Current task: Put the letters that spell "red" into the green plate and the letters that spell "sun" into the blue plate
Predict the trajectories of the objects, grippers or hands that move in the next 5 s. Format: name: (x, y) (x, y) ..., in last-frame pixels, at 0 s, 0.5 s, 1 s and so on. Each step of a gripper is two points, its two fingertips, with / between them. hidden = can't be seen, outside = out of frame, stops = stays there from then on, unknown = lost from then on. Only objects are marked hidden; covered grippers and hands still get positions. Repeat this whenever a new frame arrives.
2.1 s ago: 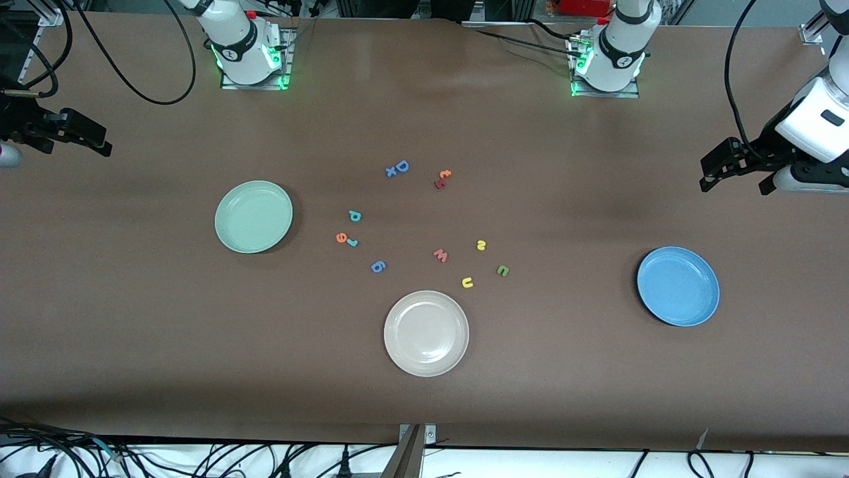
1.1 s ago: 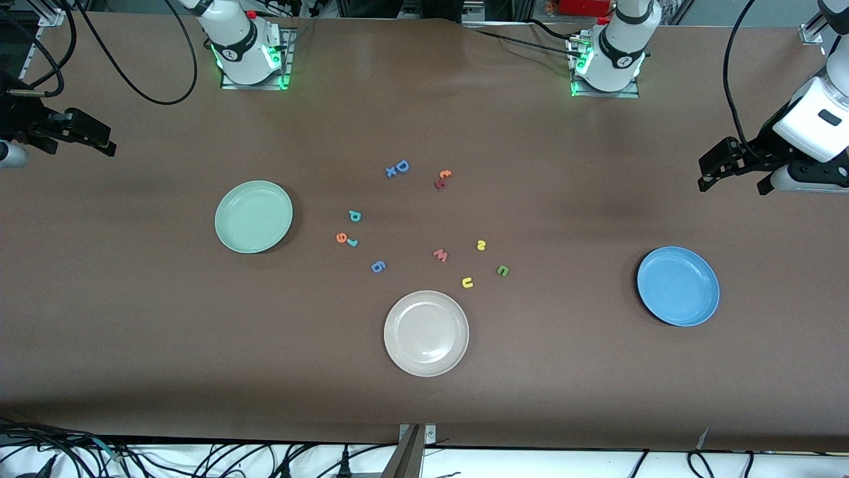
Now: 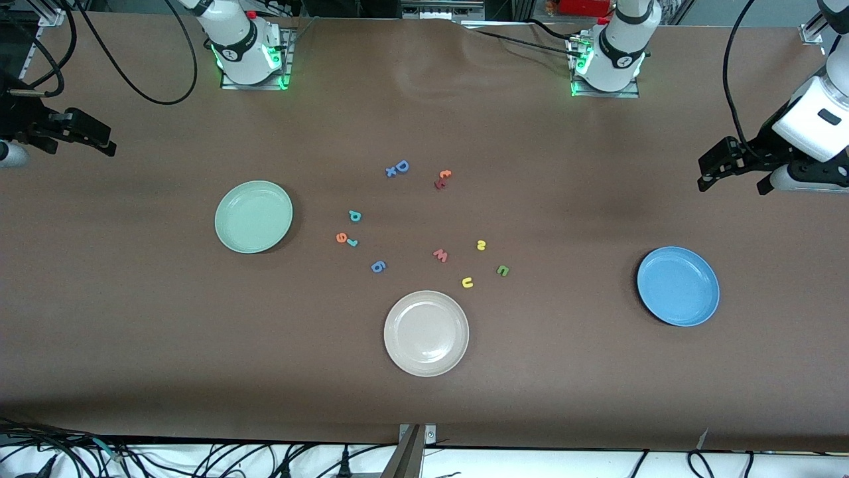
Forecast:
robot's left gripper: (703, 185)/(757, 187) (703, 185)/(757, 187) (697, 184)/(752, 187) (696, 183)/(750, 187) (696, 184)/(750, 187) (695, 184)/(750, 187) (695, 184)/(750, 187) (695, 184)/(749, 187) (691, 183)/(745, 187) (676, 194)/(729, 199) (599, 219)/(641, 225)
robot's right gripper: (60, 151)/(113, 152) (60, 150)/(113, 152) (60, 150)/(113, 152) (60, 150)/(113, 152) (60, 150)/(113, 152) (60, 150)/(113, 152) (60, 150)/(113, 152) (60, 150)/(113, 152) (124, 185)/(172, 184) (231, 229)/(272, 231) (290, 227)/(329, 234)

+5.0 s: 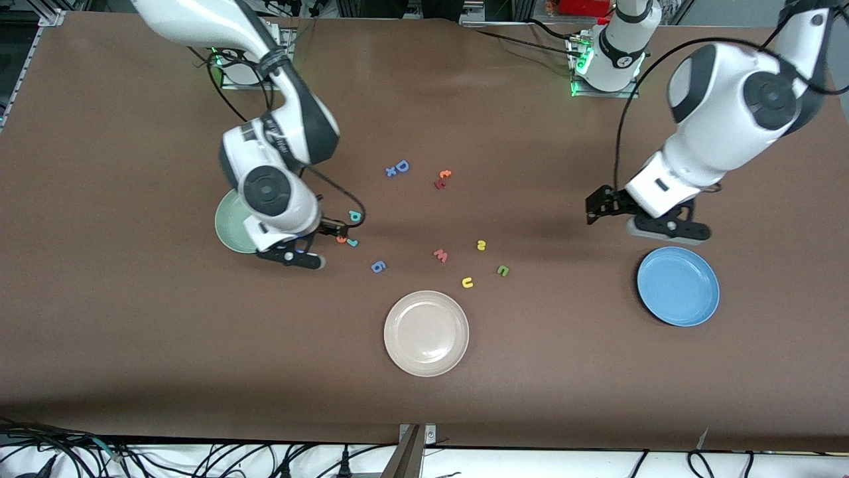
robot's left gripper: (594, 219)/(636, 225) (526, 237)/(563, 246) (492, 239)/(527, 245) (472, 242)/(505, 244) (464, 244)/(493, 243) (470, 250)/(498, 248) (463, 244)/(490, 243) (469, 245)/(485, 245) (471, 245)/(480, 245) (508, 255)/(518, 256) (571, 266)/(581, 268)
robot's right gripper: (295, 225)/(333, 233) (333, 228)/(363, 241) (342, 216)/(368, 229) (341, 217)/(367, 229) (341, 216)/(366, 229) (340, 215)/(366, 228) (338, 212)/(363, 225) stops

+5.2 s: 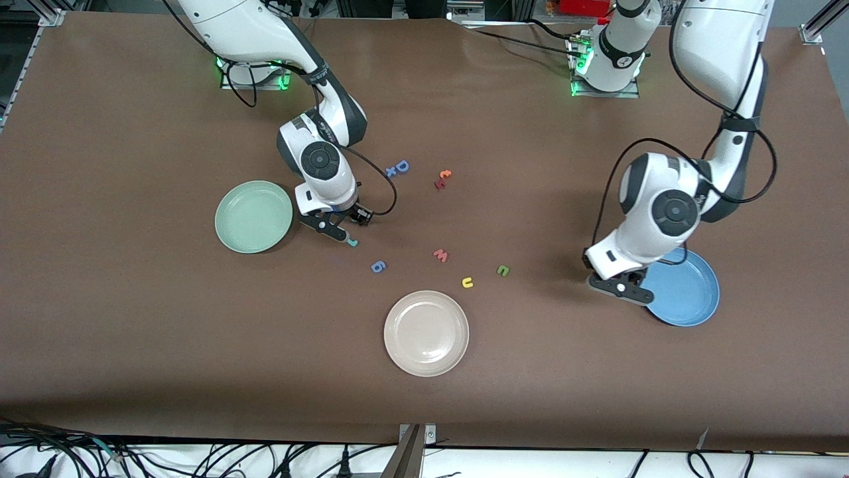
teal letter d: hidden (354, 215) (354, 215) hidden hidden hidden hidden hidden hidden (265, 218) hidden
robot's left gripper: (596, 271)/(607, 274) (646, 272)/(656, 277) (663, 274)/(673, 279) (658, 277)/(672, 284) (625, 272)/(660, 291) (556, 266)/(592, 276) (511, 258)/(547, 264) (486, 259)/(519, 271) (490, 259)/(521, 275) stops
robot's right gripper: (343, 213)/(361, 222) (345, 212)/(363, 220) (350, 213)/(361, 219) (331, 211)/(343, 216) (250, 215)/(264, 218) (256, 211)/(271, 216) (247, 213)/(282, 222) (281, 221)/(314, 235) (320, 233)/(338, 256) (331, 234)/(342, 261) (320, 229)/(330, 259)

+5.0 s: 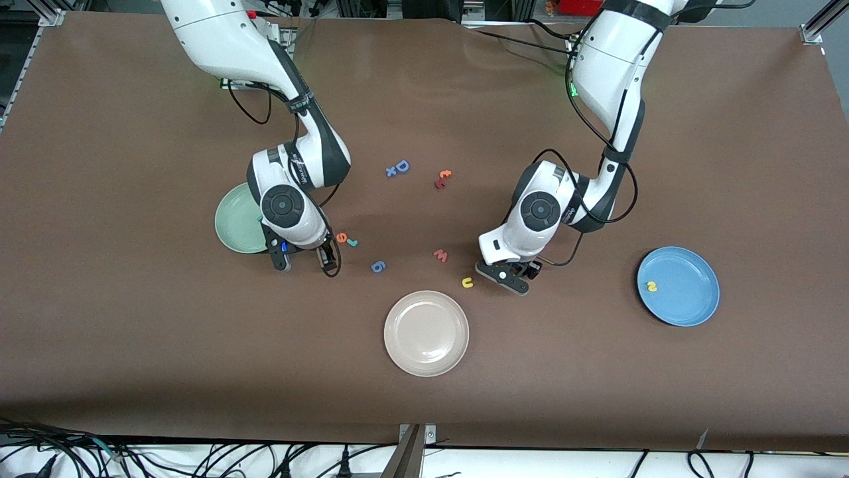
orange letter e: (341, 238) (341, 238) hidden hidden hidden hidden hidden hidden (237, 215) hidden hidden
robot's left gripper: (492, 260)/(517, 273) (493, 262)/(515, 273) (494, 264)/(511, 273) (496, 266)/(507, 272) (518, 279)/(530, 285) (593, 287)/(605, 293) (652, 286)/(663, 294) (671, 279)/(684, 290) (655, 274)/(684, 300) (557, 277)/(590, 297) (505, 277)/(542, 283)
robot's right gripper: (321, 229)/(331, 260) (320, 225)/(326, 255) (337, 228)/(340, 257) (341, 230)/(343, 252) (342, 235)/(343, 246) (309, 225)/(311, 237) (262, 216)/(267, 227) (235, 214)/(241, 224) (230, 206)/(245, 233) (241, 209)/(260, 240) (264, 214)/(282, 246)

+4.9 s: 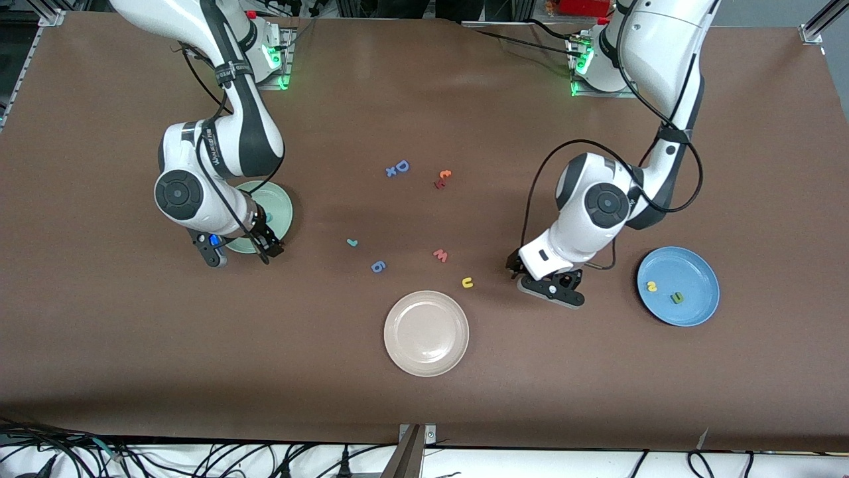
teal letter r: (352, 242) (352, 242) (352, 242) (352, 242) hidden hidden hidden hidden (259, 219) (253, 210) (255, 202)
robot's left gripper: (515, 275)/(551, 287) (488, 285)/(523, 276) (478, 291)/(510, 277) (464, 293)/(493, 278) (461, 292)/(491, 277) (451, 285)/(482, 272) (453, 286)/(483, 273) (457, 287)/(483, 276) (456, 286)/(482, 275) (458, 284)/(474, 278) (460, 283)/(471, 279)
robot's right gripper: (261, 213)/(279, 244) (281, 215)/(298, 247) (324, 222)/(336, 253) (341, 231)/(350, 258) (347, 231)/(357, 256) (350, 242)/(353, 249) (348, 241)/(350, 246) (318, 238)/(320, 244) (263, 229)/(266, 234) (249, 209)/(252, 215) (252, 195)/(255, 201)

